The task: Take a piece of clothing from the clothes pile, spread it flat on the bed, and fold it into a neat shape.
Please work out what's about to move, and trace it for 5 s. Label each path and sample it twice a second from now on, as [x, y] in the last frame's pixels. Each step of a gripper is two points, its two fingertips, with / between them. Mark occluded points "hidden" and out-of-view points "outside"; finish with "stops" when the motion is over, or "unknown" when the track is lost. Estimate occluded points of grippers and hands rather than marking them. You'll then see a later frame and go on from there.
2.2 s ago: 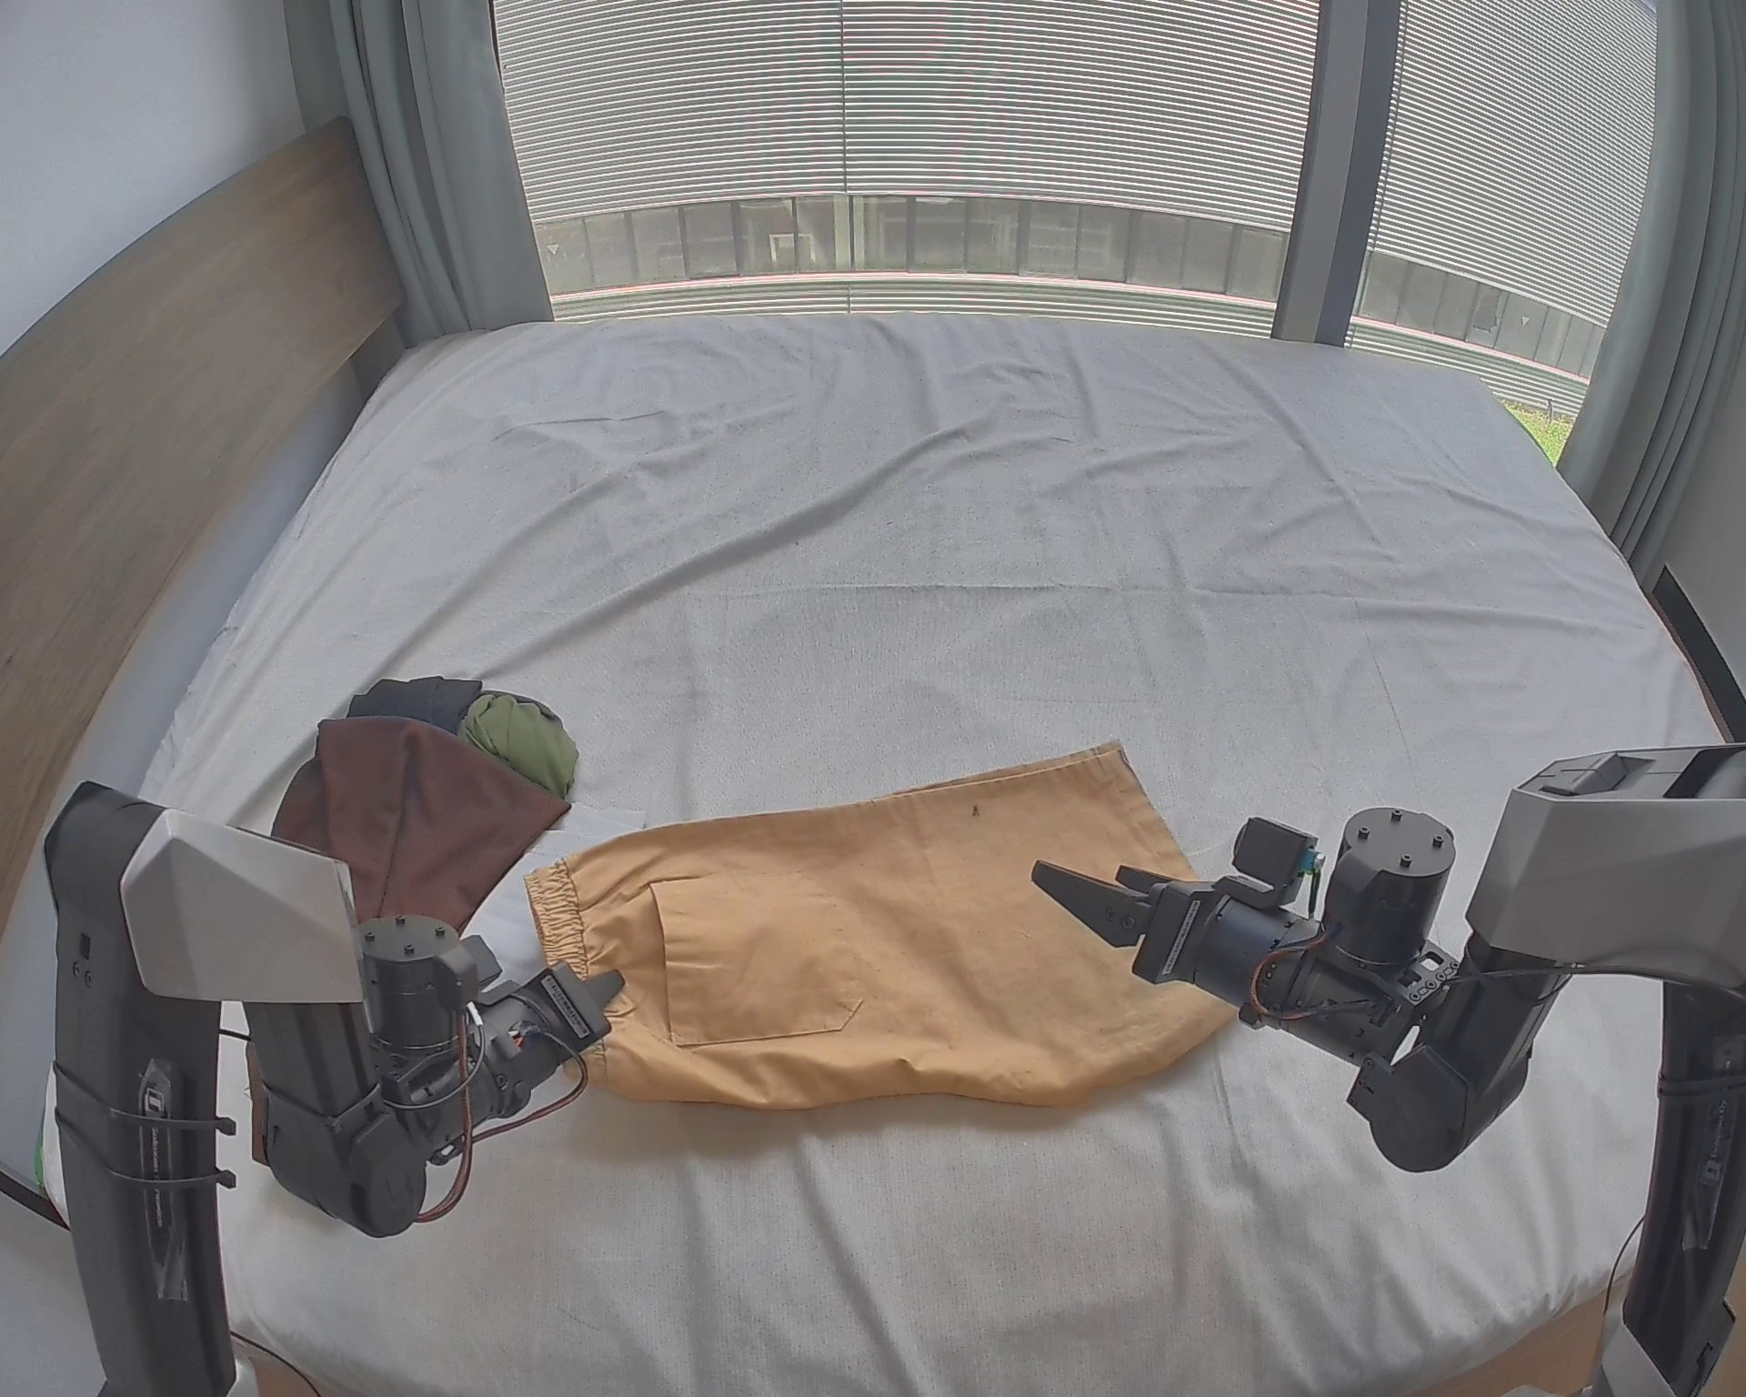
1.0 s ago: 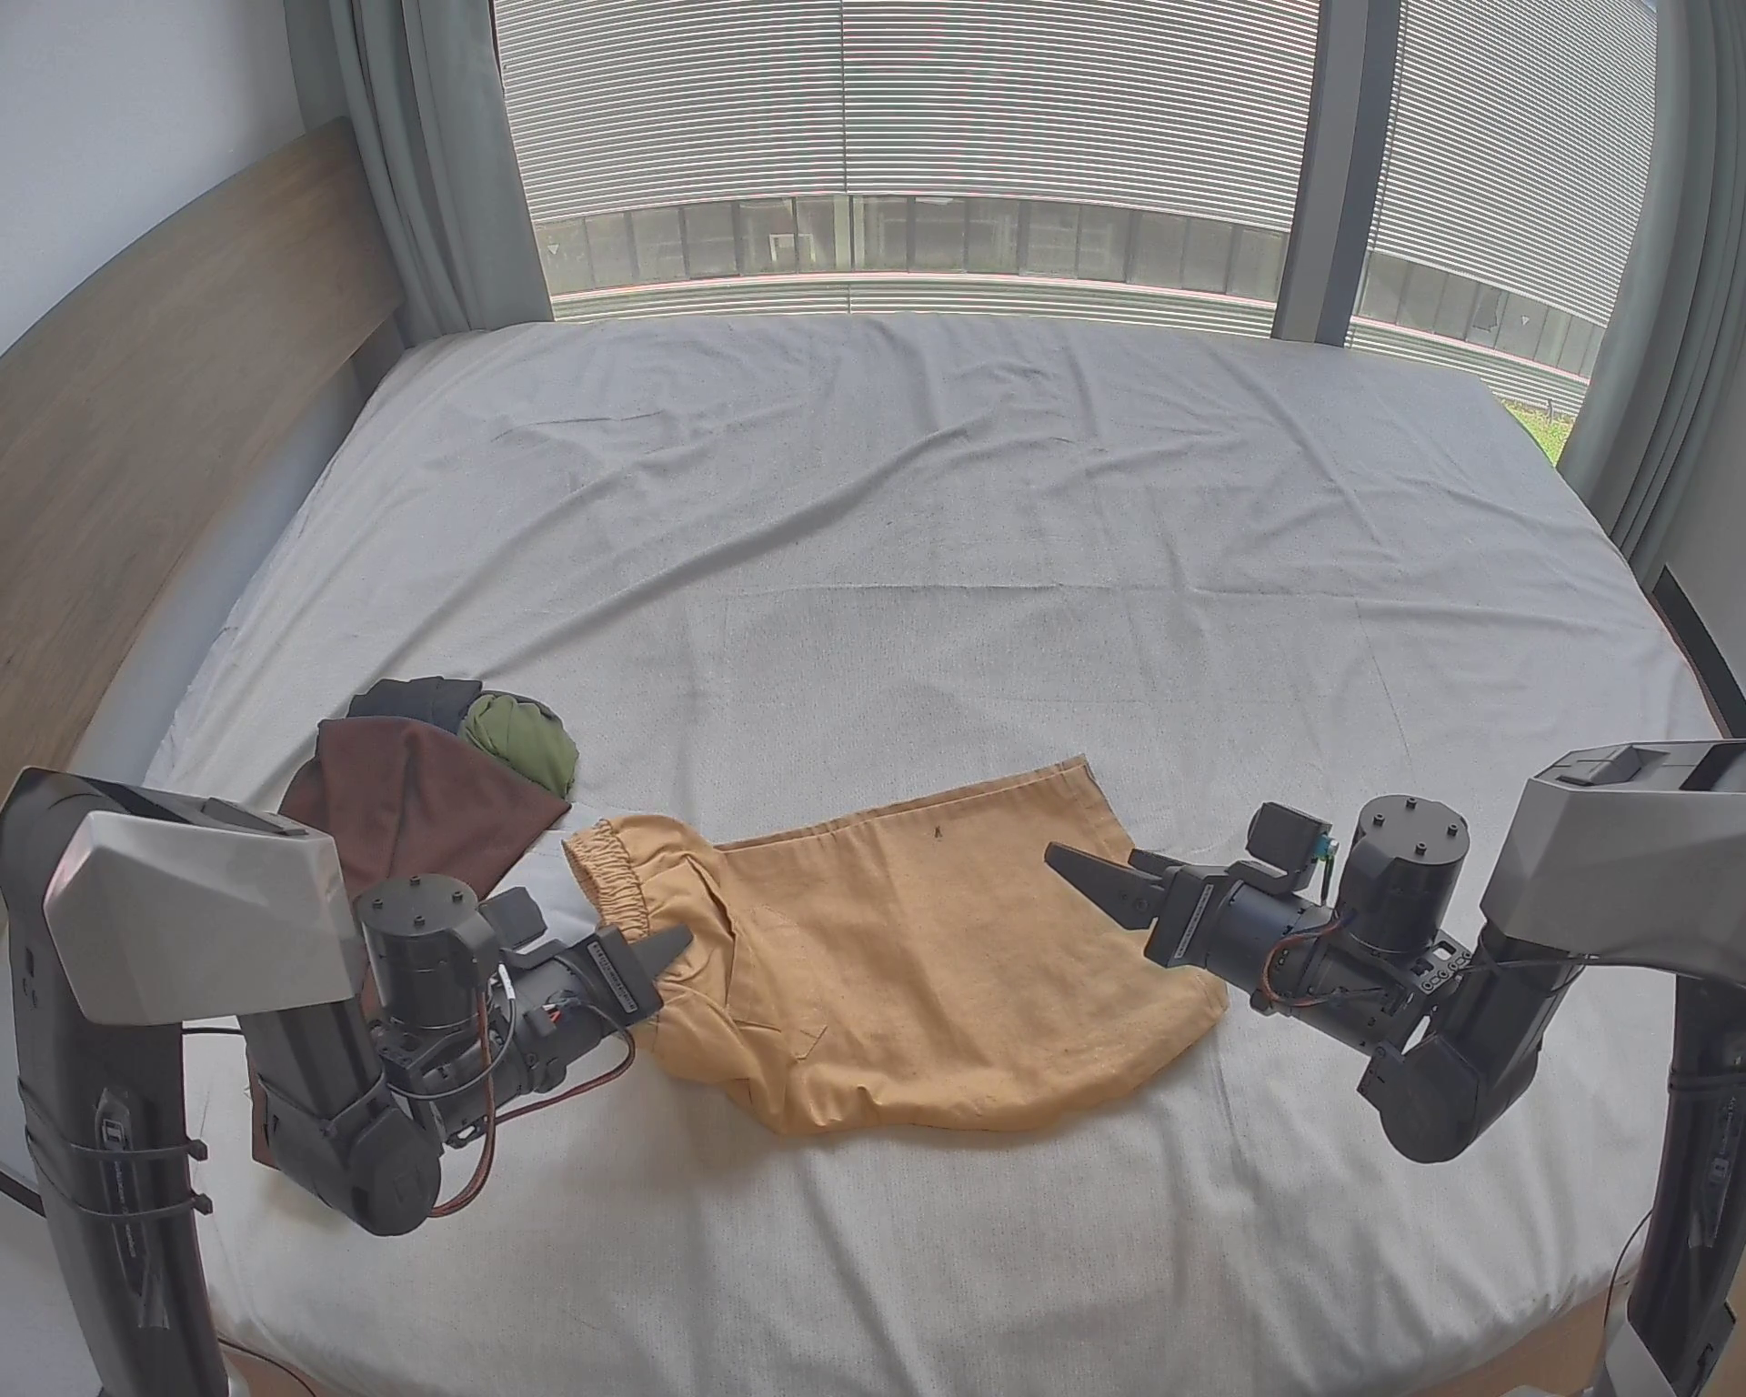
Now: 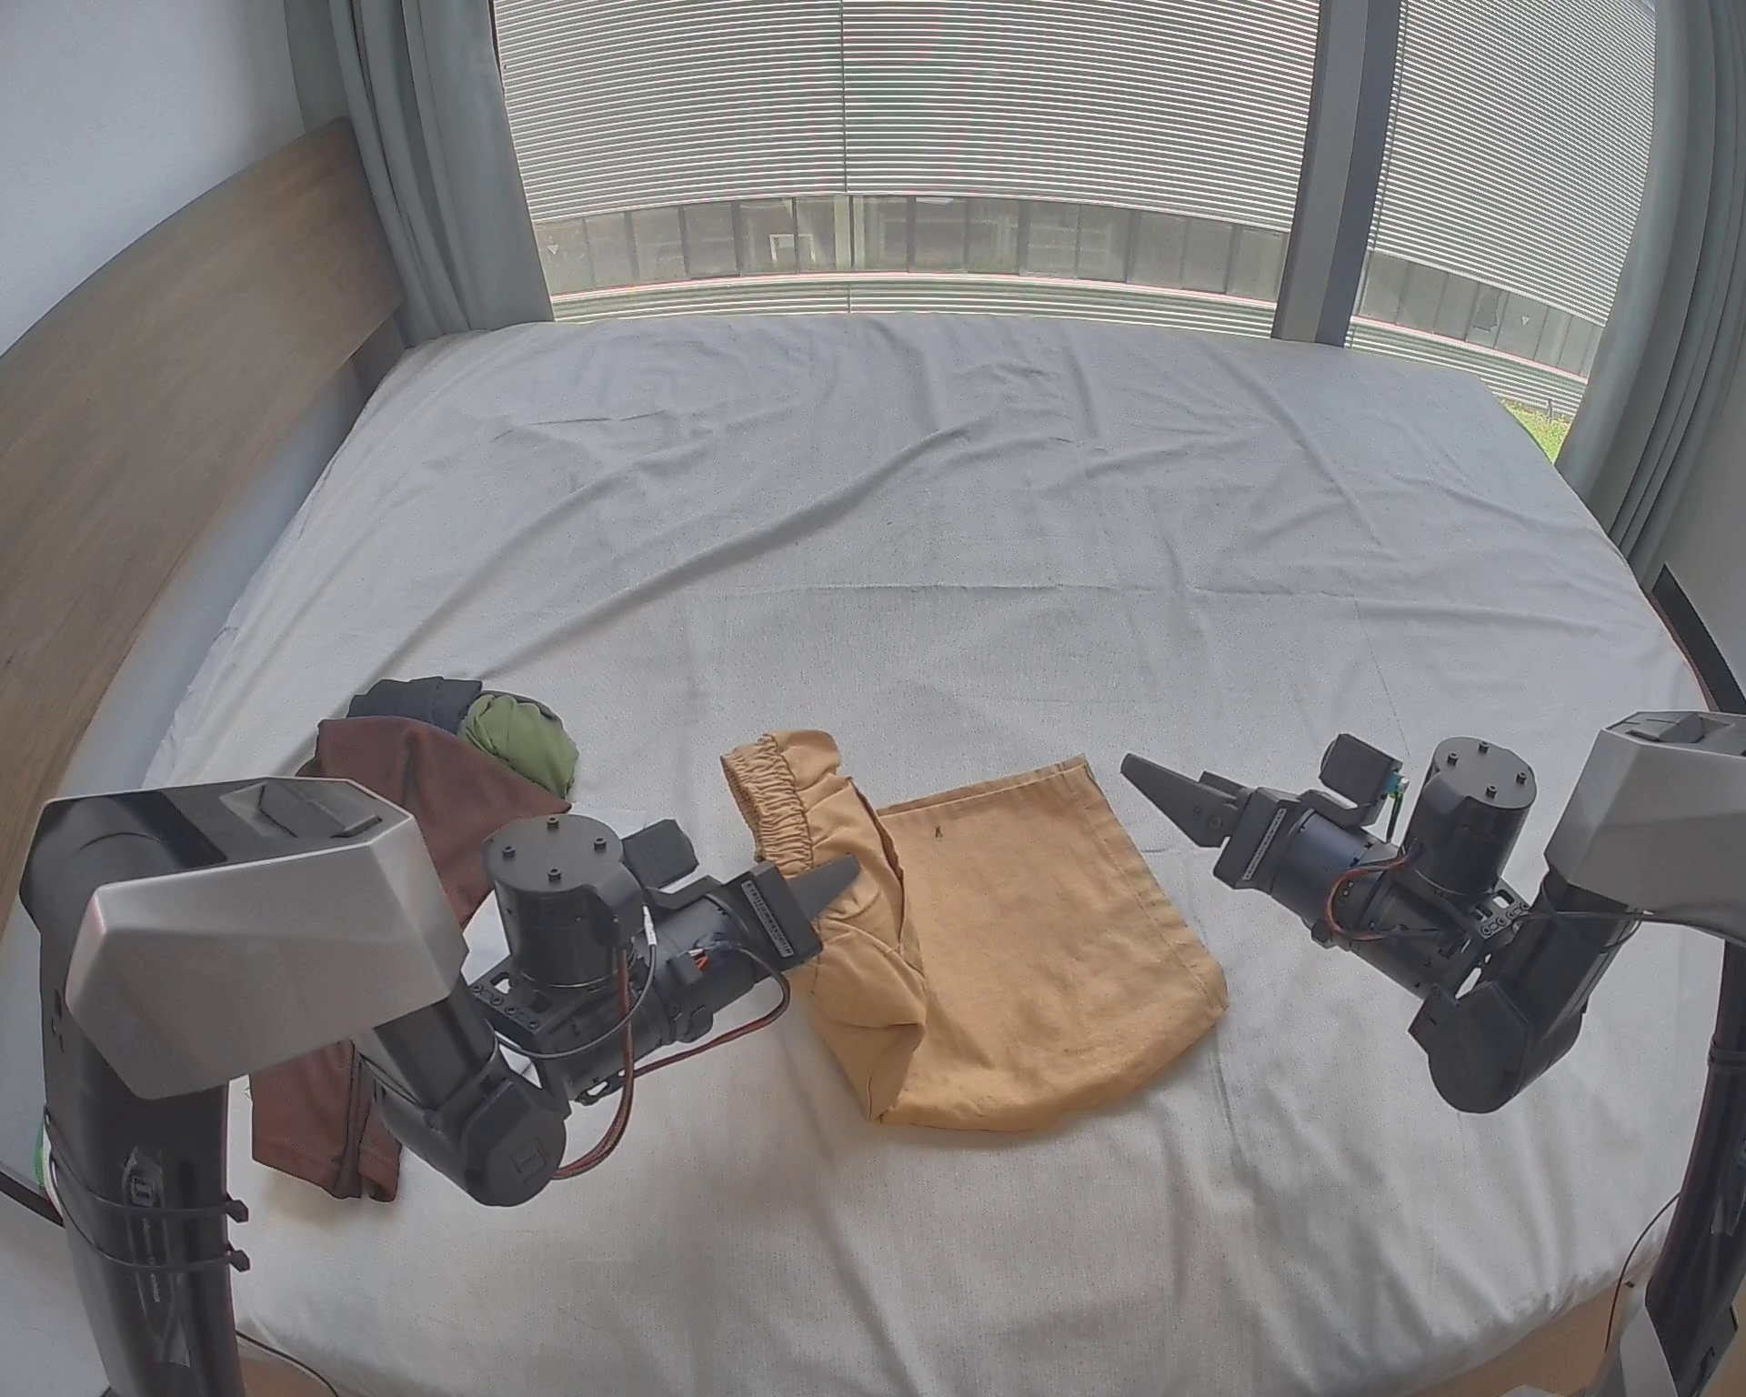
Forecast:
tan shorts: [985, 936] [1003, 932] [1016, 934] [1029, 938] stops
robot's left gripper: [838, 866]/[848, 861] [912, 841]/[922, 836] [973, 858]/[984, 854] [1029, 863]/[1040, 859] [1056, 878]/[1068, 874] [1023, 905]/[1093, 882] [968, 930]/[1072, 900] [877, 946]/[981, 916] [728, 936]/[822, 908] [601, 935]/[694, 926] [592, 972]/[690, 978]
robot's right gripper: [1132, 756]/[1207, 773] [1179, 713]/[1250, 736] [1189, 705]/[1260, 728] [1189, 705]/[1260, 729] [1191, 696]/[1261, 721] [1192, 695]/[1262, 719] [1190, 700]/[1261, 724] [1179, 747]/[1252, 771] [1162, 784]/[1236, 806] [1151, 851]/[1232, 864] [1159, 911]/[1241, 923]

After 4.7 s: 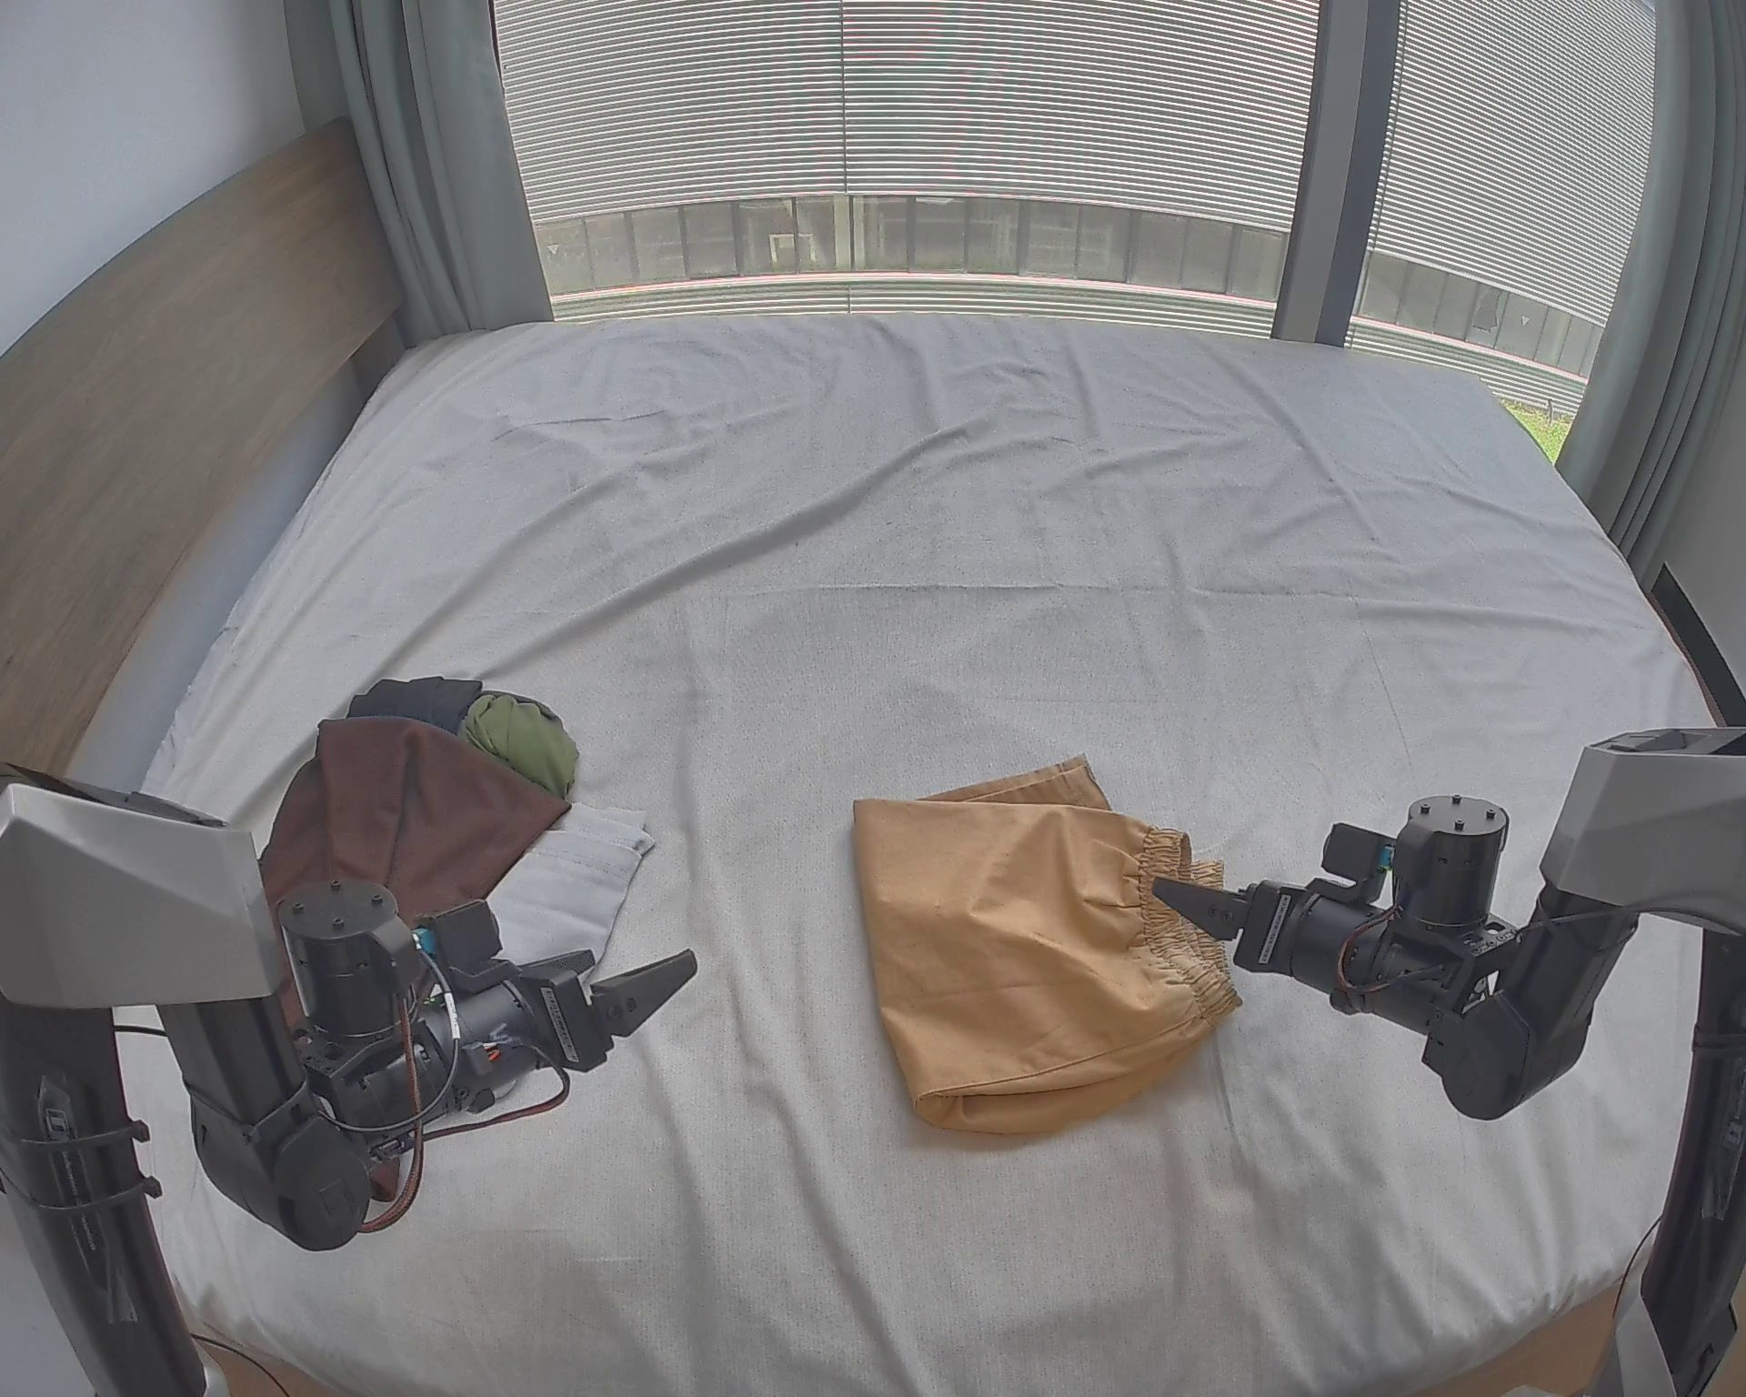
tan shorts: [1037, 947] [1037, 947] [1037, 947] [1033, 947] [1030, 946] [1023, 945] [1017, 929] [1025, 898] [1026, 846] [1023, 776] [1023, 700]
robot's left gripper: [590, 952]/[688, 957] [596, 981]/[694, 987] [603, 997]/[700, 1004] [604, 999]/[701, 1006] [604, 999]/[701, 1005] [604, 999]/[701, 1006] [599, 986]/[695, 992] [595, 976]/[691, 982] stops
robot's right gripper: [1160, 874]/[1242, 886] [1154, 929]/[1237, 941] [1146, 964]/[1227, 976] [1115, 976]/[1195, 991] [1099, 955]/[1173, 978] [1113, 960]/[1128, 965] [1093, 921]/[1107, 926] [1094, 858]/[1107, 863] [1072, 786]/[1084, 790] [1060, 700]/[1072, 708] [1053, 601]/[1065, 611]

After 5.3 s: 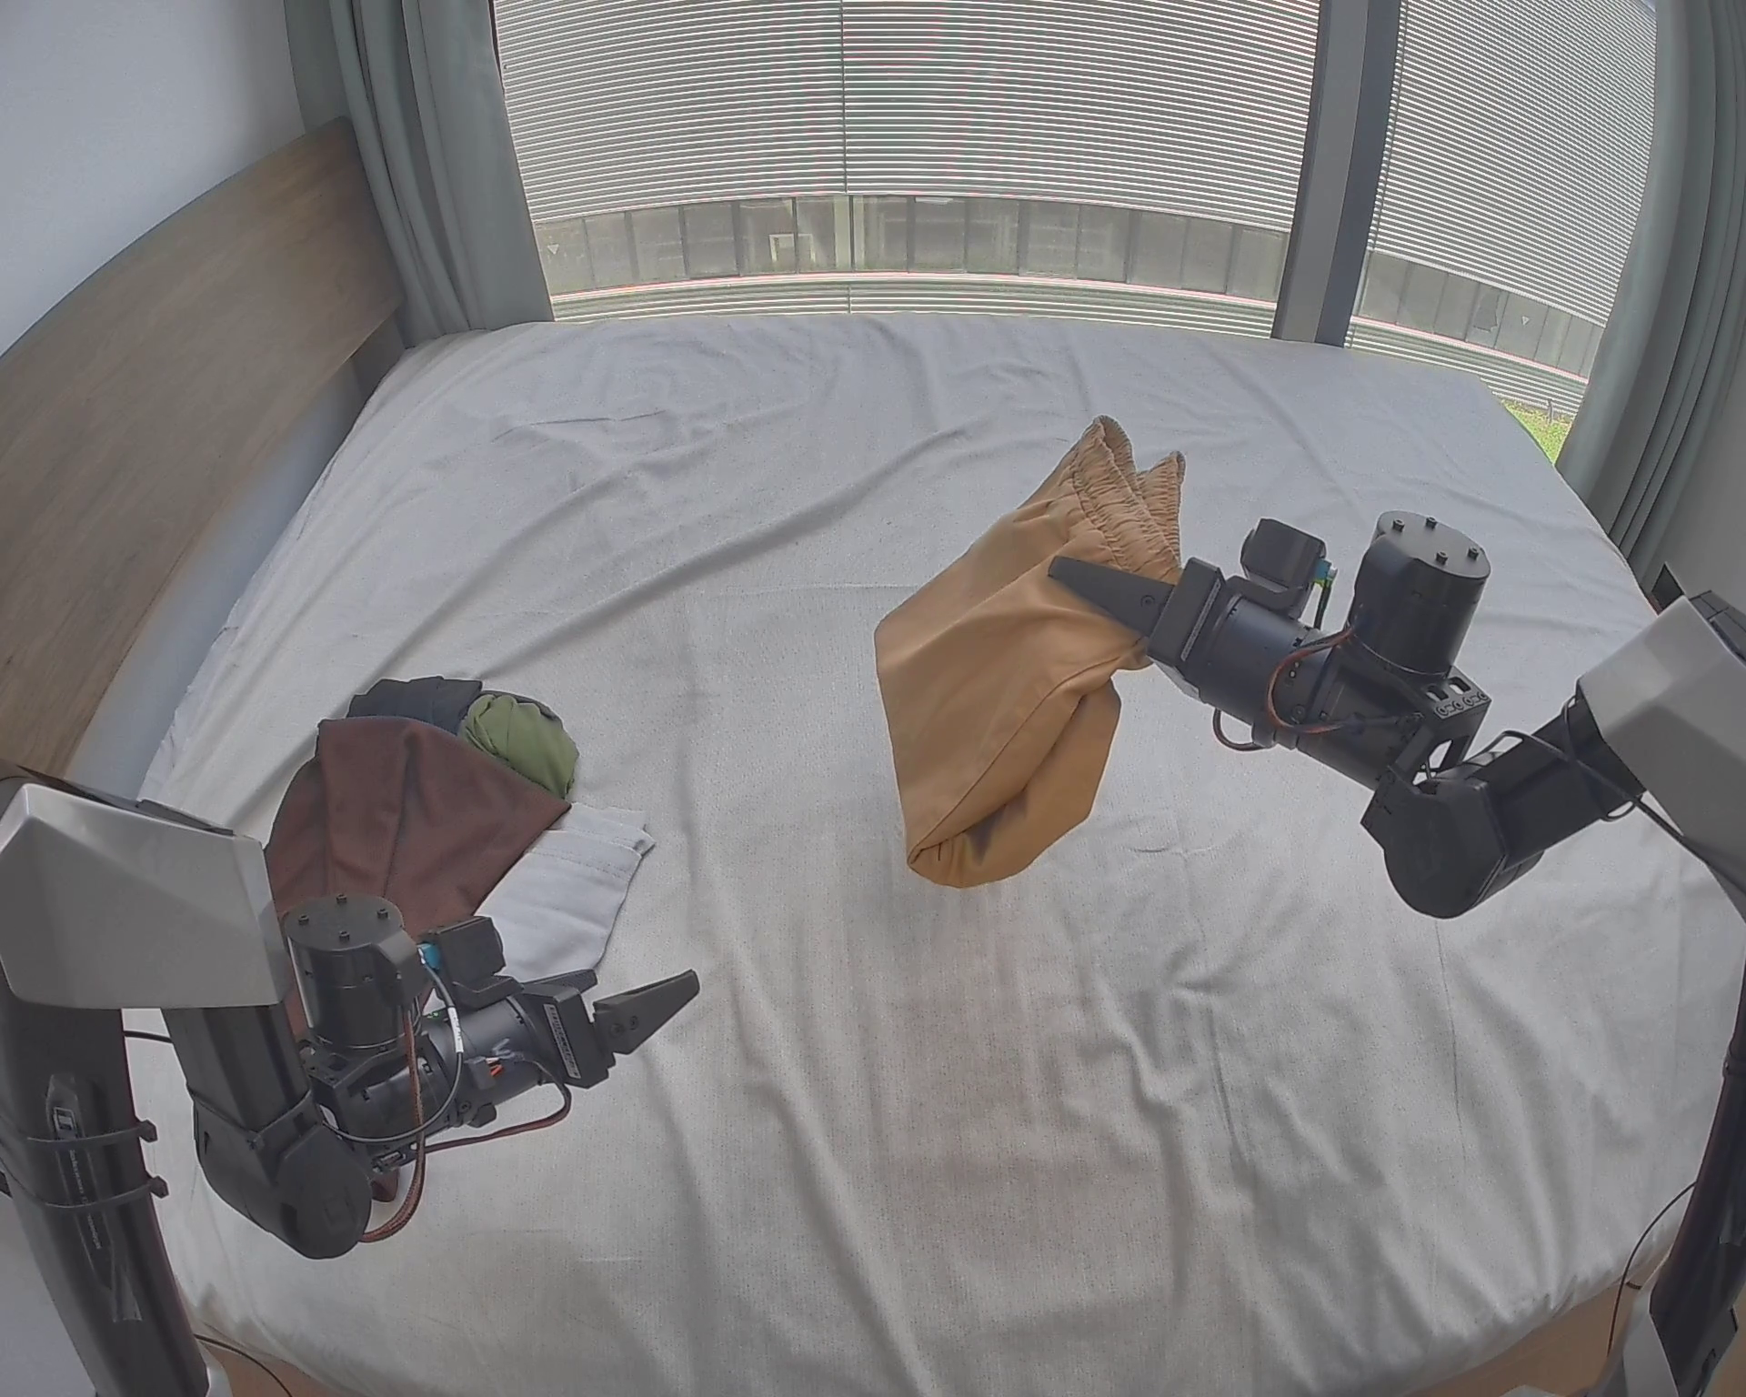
tan shorts: [1023, 655] [994, 658] [966, 660] [933, 666] [936, 748] [951, 775] [963, 793] [972, 794] stops
robot's right gripper: [1058, 559]/[1070, 570] [1040, 538]/[1052, 550] [992, 565]/[1005, 576] [955, 575]/[968, 585] [985, 669]/[1000, 676] [1008, 748]/[1023, 754] [1036, 782]/[1051, 787] [1029, 834]/[1104, 851] [1106, 726]/[1186, 749] [1033, 707]/[1116, 727] [1010, 803]/[1092, 819]

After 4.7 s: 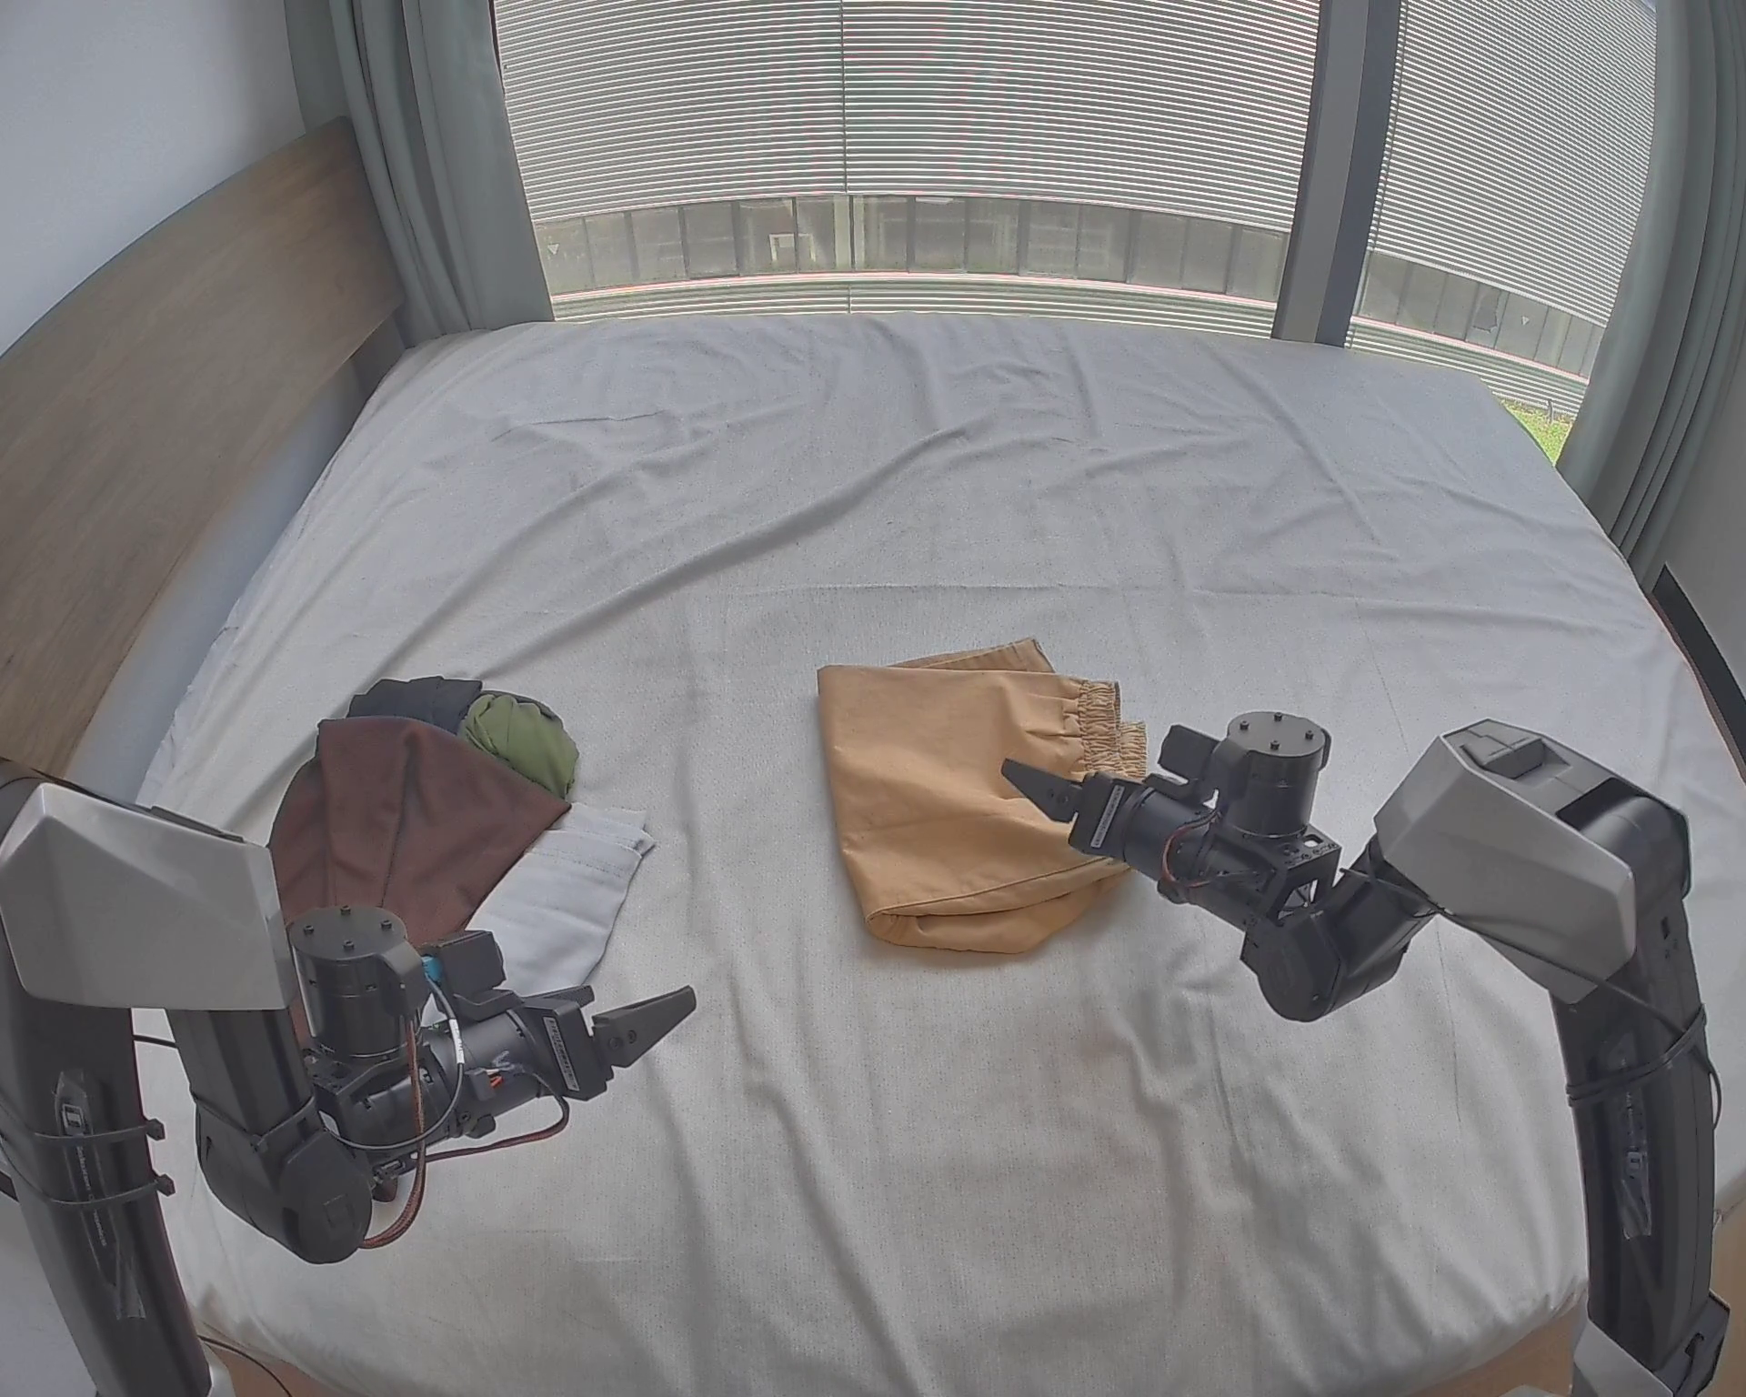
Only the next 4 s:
robot's left gripper: [591, 988]/[687, 995] [590, 987]/[687, 993] [565, 923]/[665, 932] [416, 858]/[529, 915] [257, 855]/[372, 924] [172, 1040]/[273, 1132] [99, 1138]/[202, 1230] [73, 1168]/[192, 1229] [73, 1167]/[196, 1235]
robot's right gripper: [1013, 755]/[1095, 773] [1011, 807]/[1093, 823] [1065, 703]/[1151, 722] [1340, 645]/[1413, 661] [1611, 707]/[1655, 698] [1697, 985]/[1734, 929] [1651, 1158]/[1729, 1092] stops

